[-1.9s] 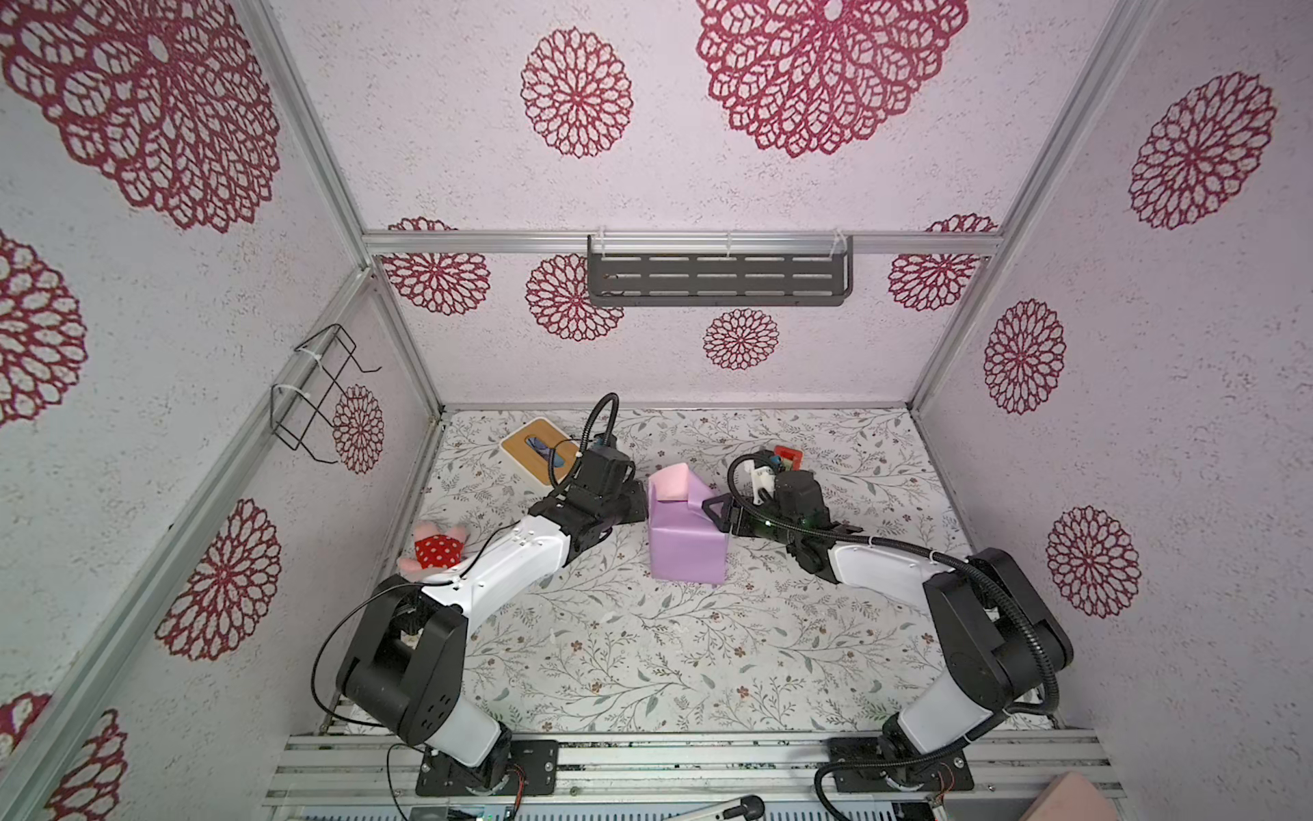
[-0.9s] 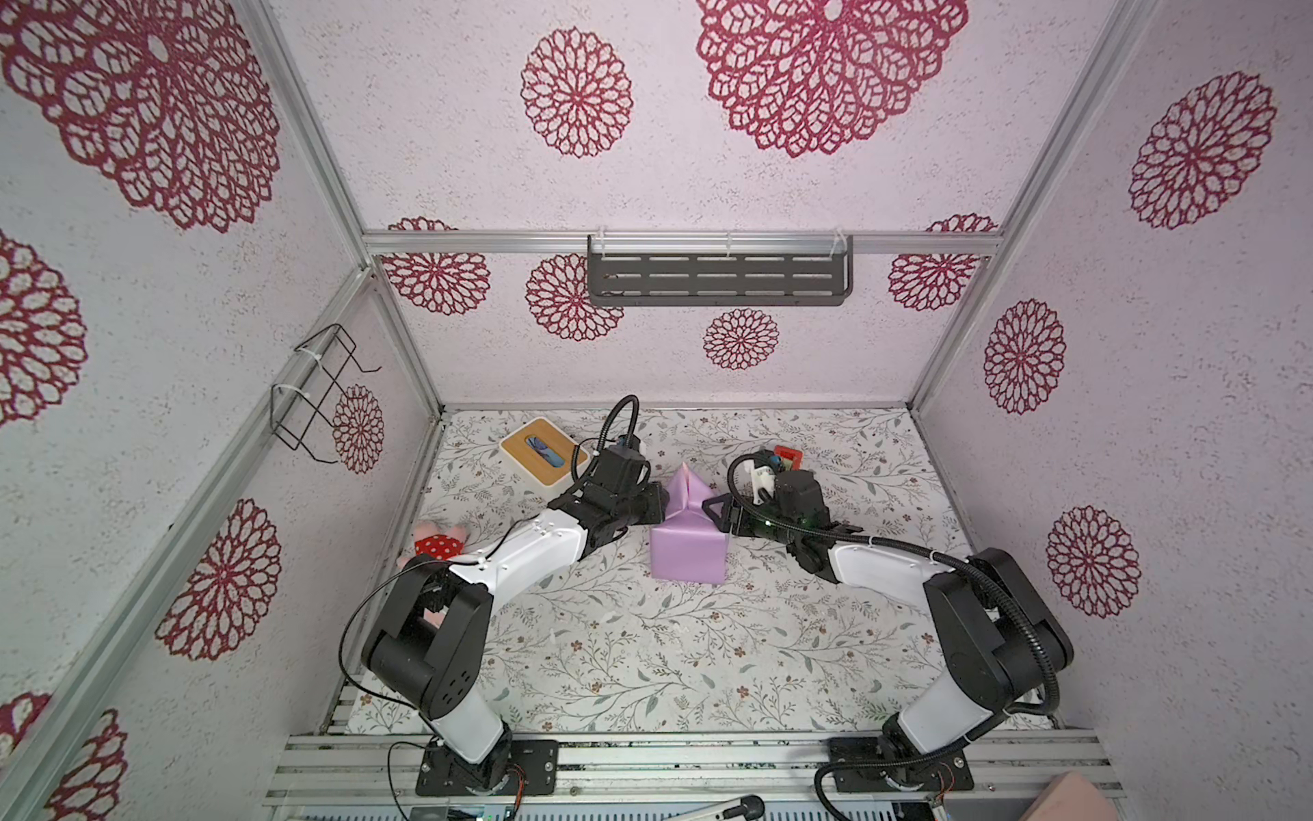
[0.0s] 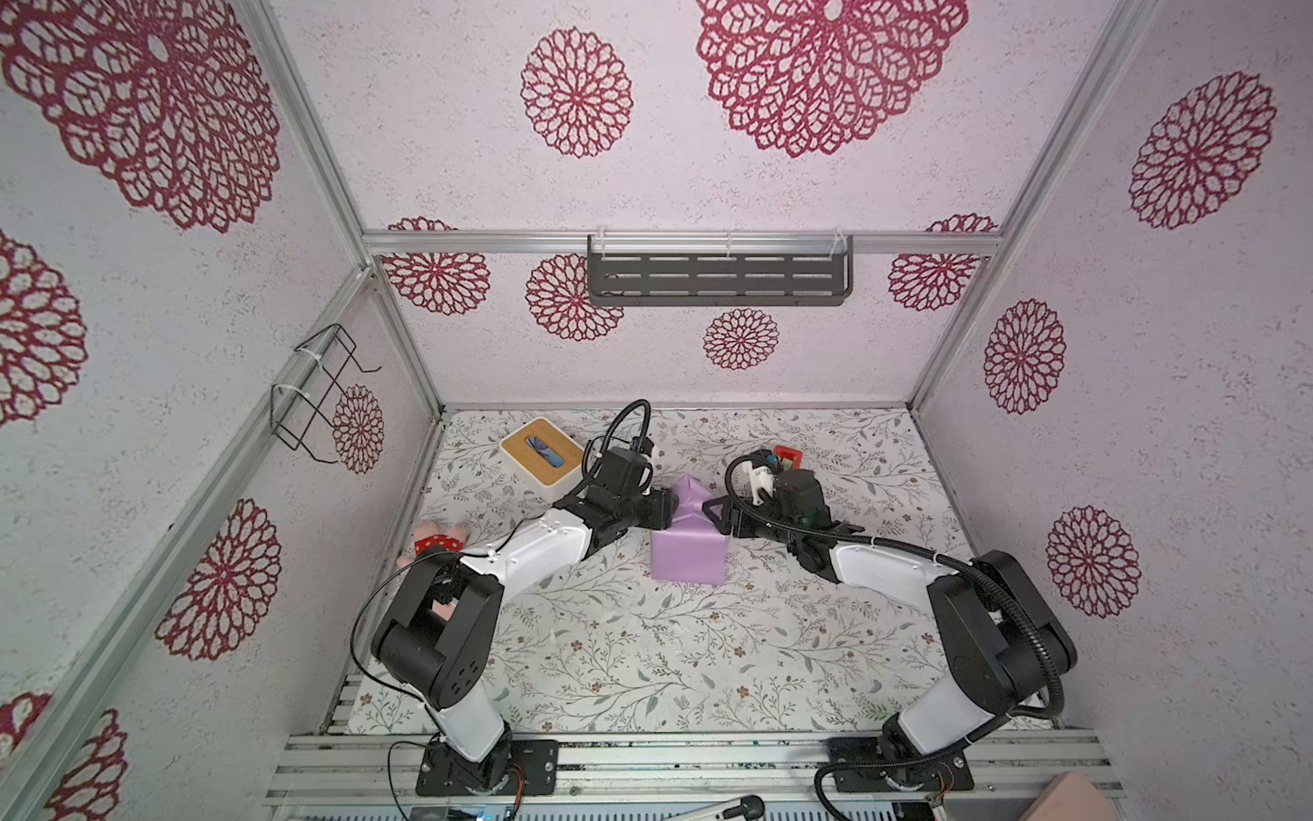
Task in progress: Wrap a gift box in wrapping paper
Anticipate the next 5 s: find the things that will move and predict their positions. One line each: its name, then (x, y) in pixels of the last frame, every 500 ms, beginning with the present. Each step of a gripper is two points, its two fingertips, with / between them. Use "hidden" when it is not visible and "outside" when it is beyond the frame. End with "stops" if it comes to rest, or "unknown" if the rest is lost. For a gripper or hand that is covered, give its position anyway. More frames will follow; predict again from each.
robot's left gripper: (650, 499)/(677, 503) (646, 506)/(683, 516) (646, 507)/(684, 521) (646, 507)/(684, 521) (646, 507)/(684, 521) (646, 507)/(685, 521) (639, 495)/(672, 515) (662, 492)/(677, 516) (677, 503)/(680, 513) (678, 511)/(678, 512) (679, 517)/(679, 518)

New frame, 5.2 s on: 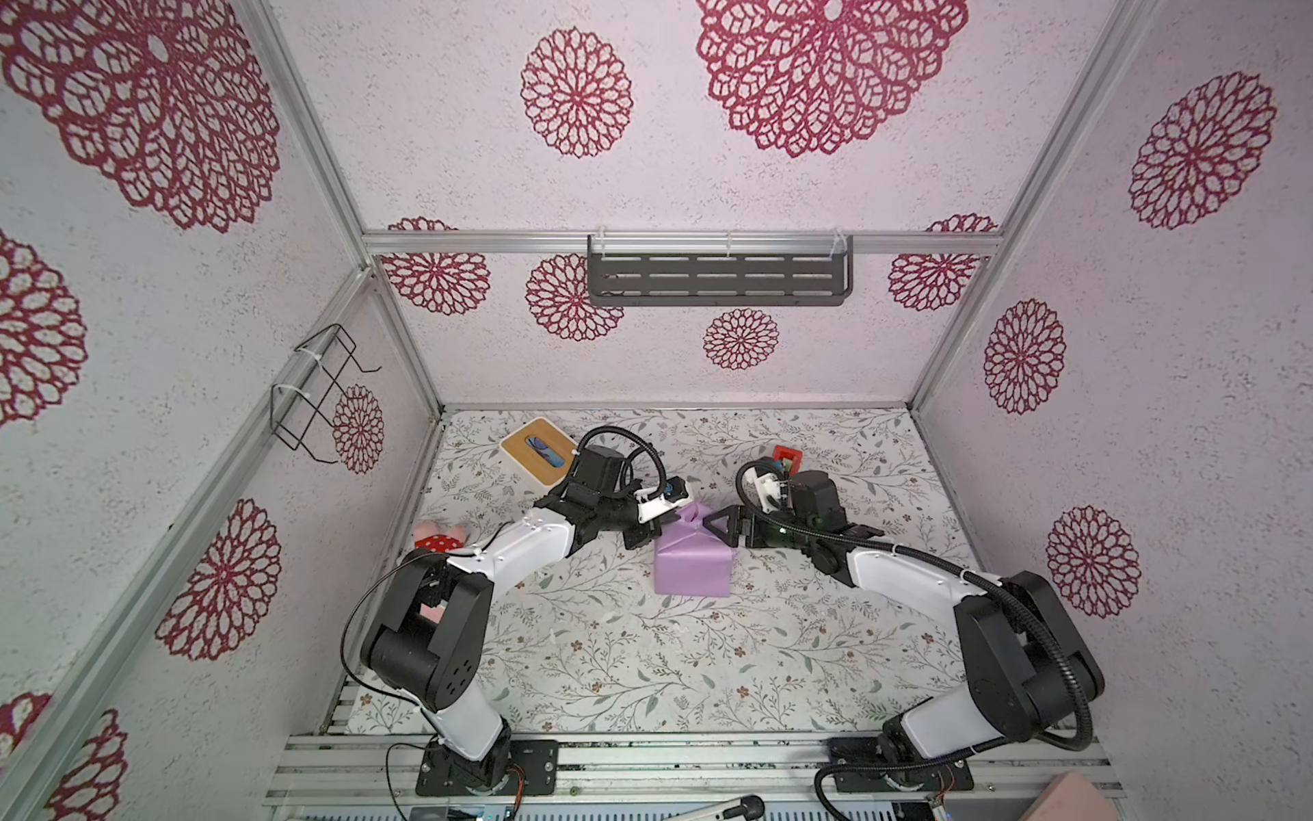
gift box in purple wrapping paper: (693, 552) (695, 552) (697, 553) (698, 556) (700, 563) (702, 571) (702, 579) stops
robot's left gripper: (678, 516)/(678, 517) (678, 515)/(678, 516) (679, 515)/(679, 516) (680, 516)/(680, 517) (685, 521)/(685, 523) (676, 516)/(680, 538) (645, 502)/(686, 524) (663, 541)/(703, 537) (665, 557)/(704, 552) (663, 557)/(703, 552) (655, 566)/(692, 553)
robot's right gripper: (705, 521)/(732, 522) (704, 470)/(728, 480) (715, 500)/(745, 512) (706, 490)/(735, 500) (707, 519)/(737, 528) (706, 527)/(736, 533) (707, 538)/(738, 538) (710, 541)/(741, 539) (711, 536)/(745, 536) (719, 555)/(747, 564) (720, 559)/(747, 566)

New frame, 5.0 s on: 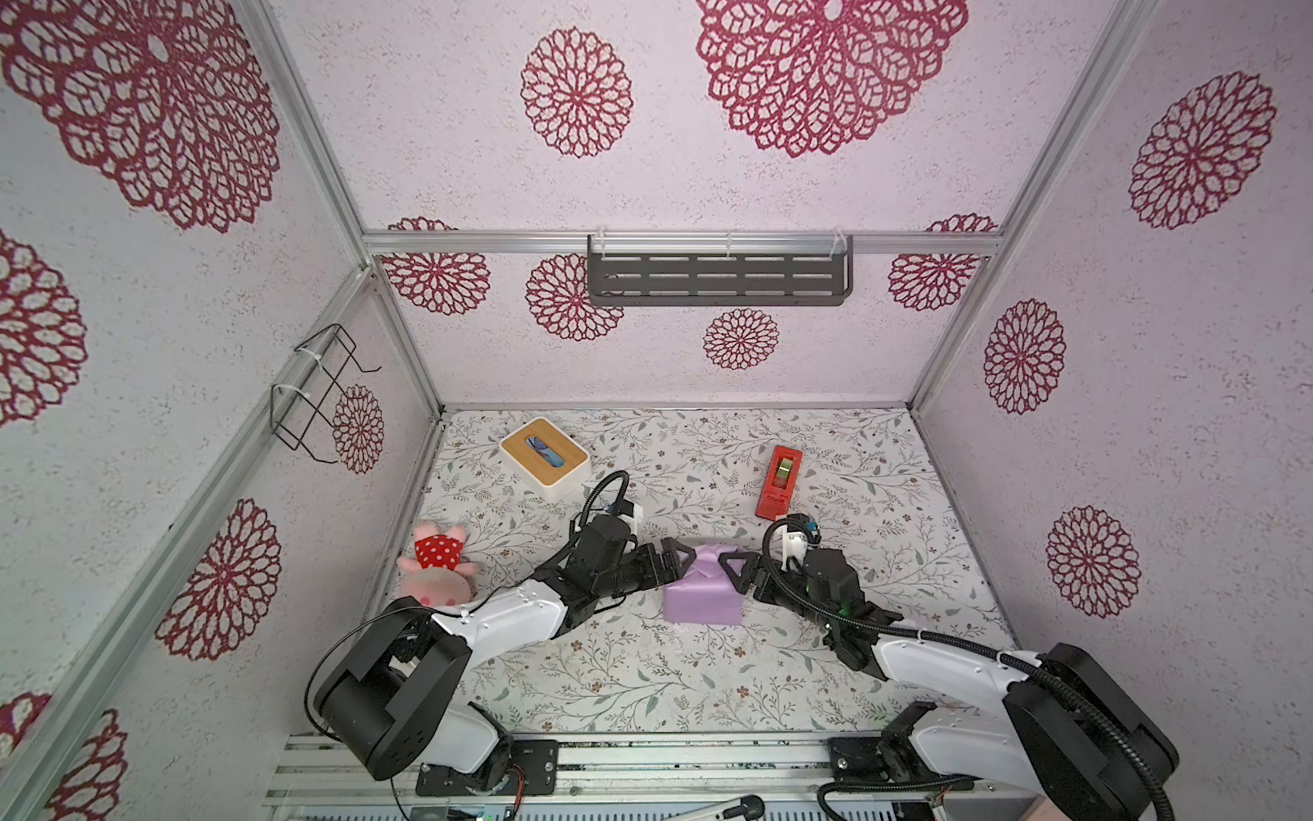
robot's right gripper: (720, 559)/(747, 567) (723, 543)/(751, 557) (737, 547)/(760, 564) (723, 547)/(751, 560) (711, 567)/(740, 579) (712, 570)/(740, 580) (714, 571)/(743, 583) (712, 574)/(740, 586) (709, 580)/(739, 591) (758, 519)/(785, 534) (773, 482)/(796, 497)

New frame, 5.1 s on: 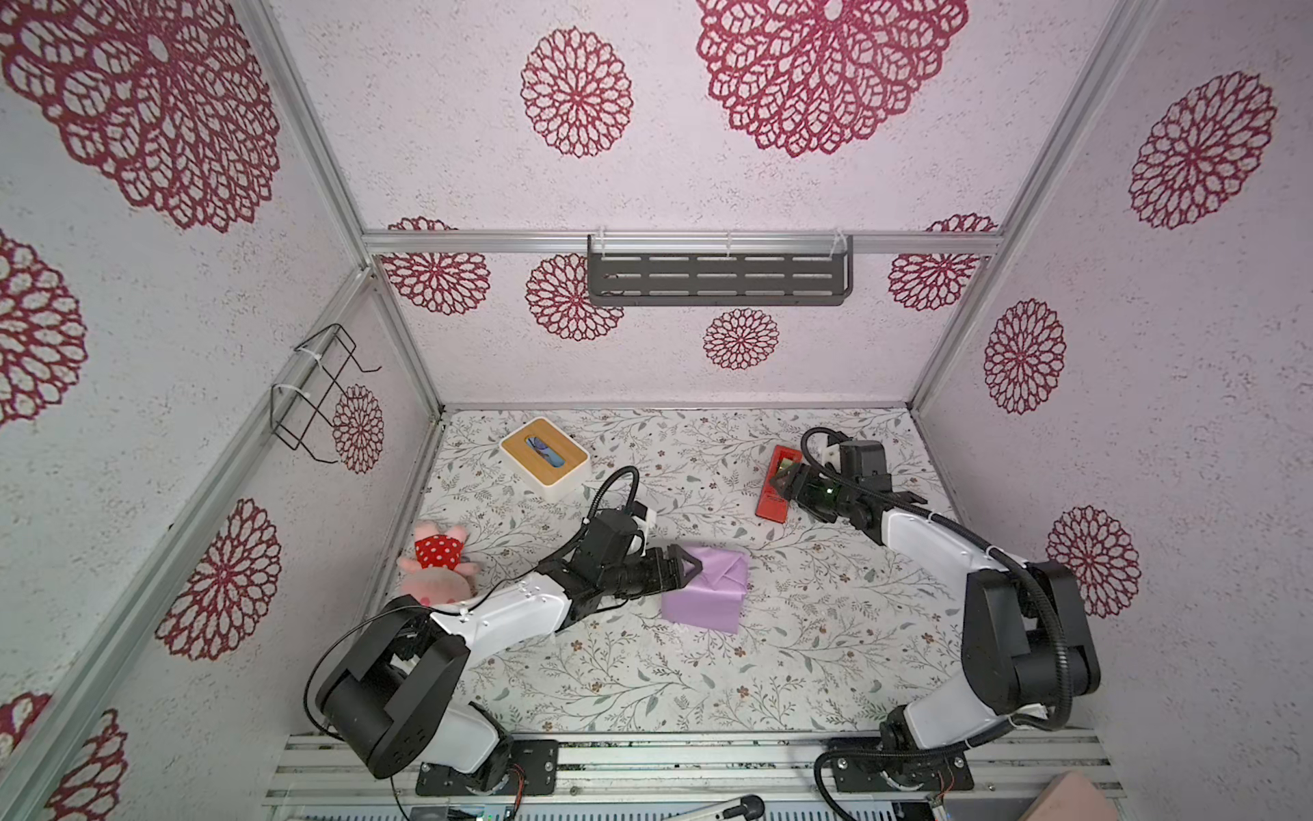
piece of clear tape: (778, 491) (778, 491) (778, 491) (778, 491) (778, 491) (777, 493) (774, 502) (776, 512) (782, 530) (743, 540) (715, 580)
robot's right gripper: (773, 479)/(795, 494) (778, 478)/(793, 490) (774, 480)/(783, 489) (775, 481)/(777, 485) (774, 476)/(775, 477) (769, 484)/(769, 485) (767, 511)/(767, 513) (772, 522)/(773, 524) (785, 531)/(786, 533) (745, 539)/(746, 539) (714, 584)/(716, 584)

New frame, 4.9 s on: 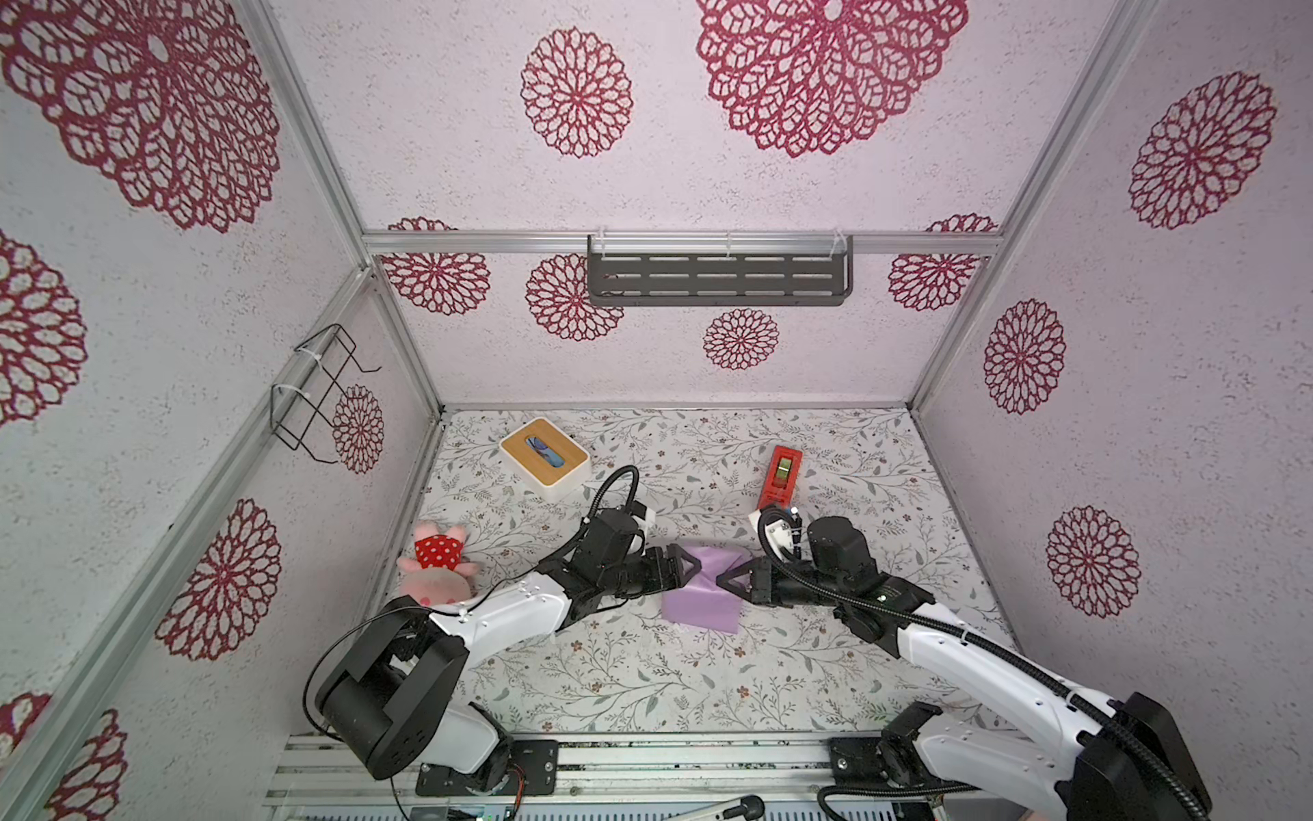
robot's right gripper: (716, 582)/(718, 582) (712, 580)/(713, 580) (711, 581)/(713, 581) (711, 578)/(713, 578) (710, 578)/(712, 578) (714, 580)/(716, 579) (710, 585)/(717, 578) (706, 588)/(717, 576) (702, 588)/(719, 572) (699, 585)/(723, 563) (706, 574)/(734, 554)

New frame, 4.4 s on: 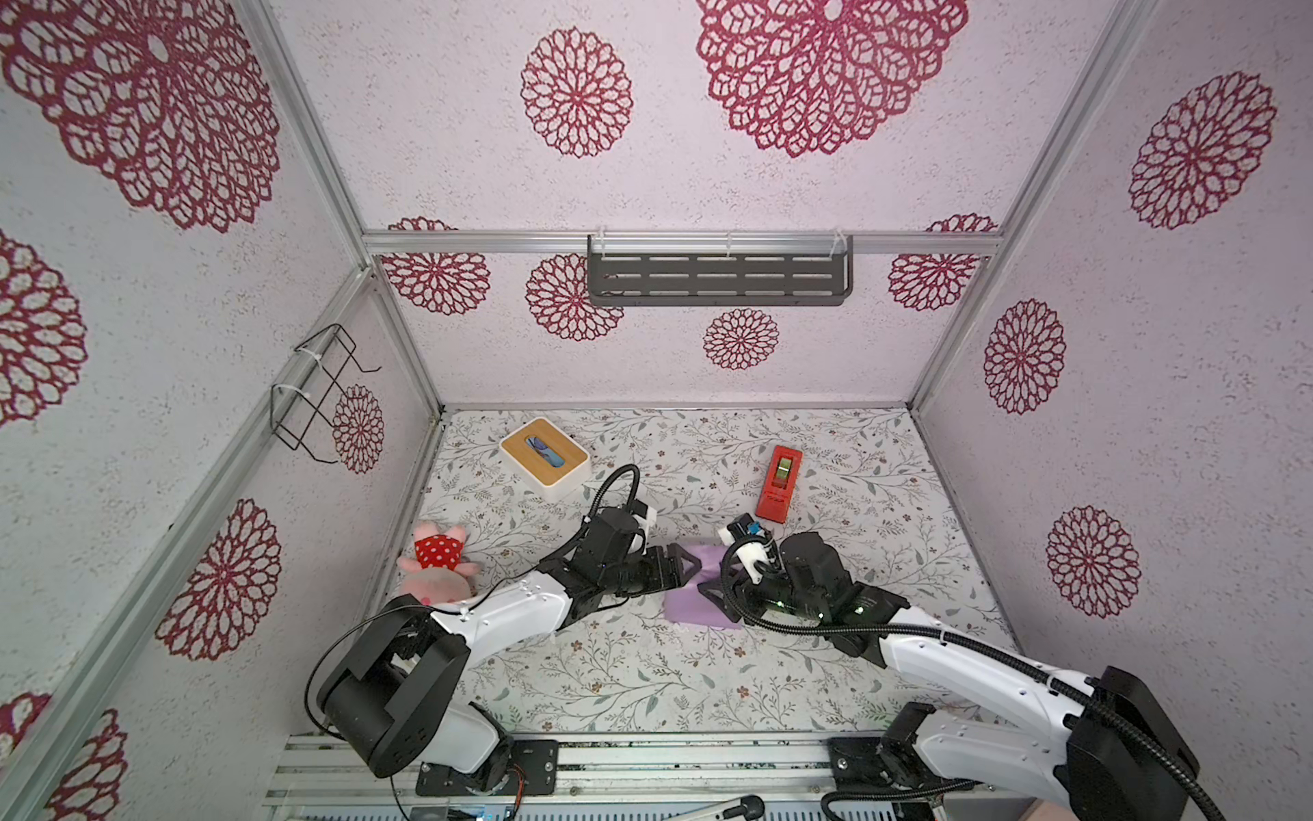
robot's right gripper: (700, 587)/(722, 566) (702, 578)/(730, 557) (712, 562)/(725, 556) (710, 572)/(715, 571) (711, 573)/(718, 572) (710, 570)/(716, 569) (701, 558)/(706, 558) (720, 575)/(724, 575) (720, 578)/(724, 577) (715, 580)/(718, 580) (733, 581)/(738, 579)

